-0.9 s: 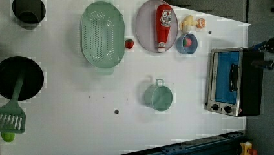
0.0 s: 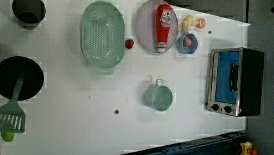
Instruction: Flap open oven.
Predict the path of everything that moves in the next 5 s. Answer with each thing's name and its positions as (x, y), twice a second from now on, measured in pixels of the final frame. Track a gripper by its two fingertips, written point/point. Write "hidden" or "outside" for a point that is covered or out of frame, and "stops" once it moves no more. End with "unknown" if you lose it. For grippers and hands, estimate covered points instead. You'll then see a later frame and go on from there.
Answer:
blue oven door with black handle: (227, 77) (227, 77) (227, 77) (227, 77) (227, 77) (227, 77) (226, 77) (223, 77) (214, 76) (204, 75) (204, 75)
robot gripper: outside outside (253, 84)/(253, 86) (245, 79)/(245, 82) (236, 82)/(236, 85) (234, 81)/(234, 84) (233, 80)/(233, 83) (222, 77)/(222, 80) (207, 76)/(207, 79) (193, 77)/(194, 80) (199, 70)/(200, 72)

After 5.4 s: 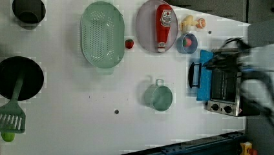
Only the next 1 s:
robot gripper: (203, 65)/(204, 67) (245, 56)/(245, 59) outside

